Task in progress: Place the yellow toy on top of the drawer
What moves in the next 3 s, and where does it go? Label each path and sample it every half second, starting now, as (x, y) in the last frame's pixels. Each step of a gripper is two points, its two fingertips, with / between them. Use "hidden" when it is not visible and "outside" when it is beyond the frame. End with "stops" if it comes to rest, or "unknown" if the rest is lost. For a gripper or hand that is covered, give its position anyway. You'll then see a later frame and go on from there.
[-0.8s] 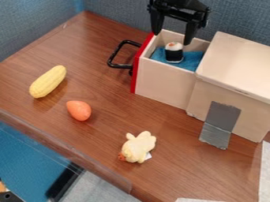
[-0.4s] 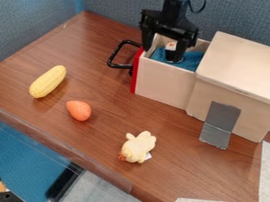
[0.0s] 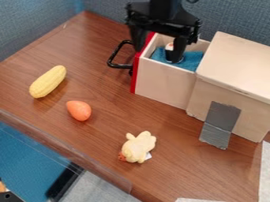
yellow plush duck: (138, 147) (138, 147) (138, 147) (150, 136) (184, 100) (219, 69) (239, 62)
black robot gripper: (138, 51)/(175, 62) (125, 111)/(161, 126) (120, 141)/(153, 158) (132, 140)/(158, 155) (168, 108)/(191, 117) (203, 79)/(227, 86) (225, 70)/(246, 77)

